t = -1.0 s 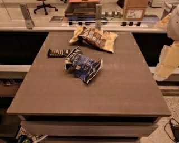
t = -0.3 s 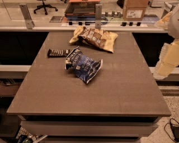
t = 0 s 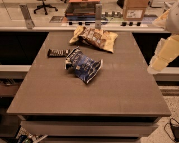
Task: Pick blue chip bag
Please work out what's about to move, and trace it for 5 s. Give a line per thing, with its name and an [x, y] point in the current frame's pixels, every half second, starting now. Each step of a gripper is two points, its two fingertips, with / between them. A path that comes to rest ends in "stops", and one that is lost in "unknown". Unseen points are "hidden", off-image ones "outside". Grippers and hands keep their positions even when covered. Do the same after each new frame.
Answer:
robot gripper: [151, 73]/[152, 64] [127, 68]/[130, 59] [101, 65]/[107, 55] [83, 64]/[92, 54] [72, 65]/[86, 54] [70, 68]/[86, 57] [70, 71]/[88, 59] [73, 73]/[90, 61] [76, 71]/[88, 63] [78, 70]/[86, 64] [79, 68]/[84, 64]

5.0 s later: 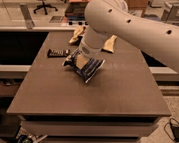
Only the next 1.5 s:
blue chip bag: [84, 64] [84, 62] [84, 56] [88, 47]
robot gripper: [79, 68]/[84, 64] [79, 66]/[85, 62] [80, 61]/[85, 57] [86, 50]/[90, 47]

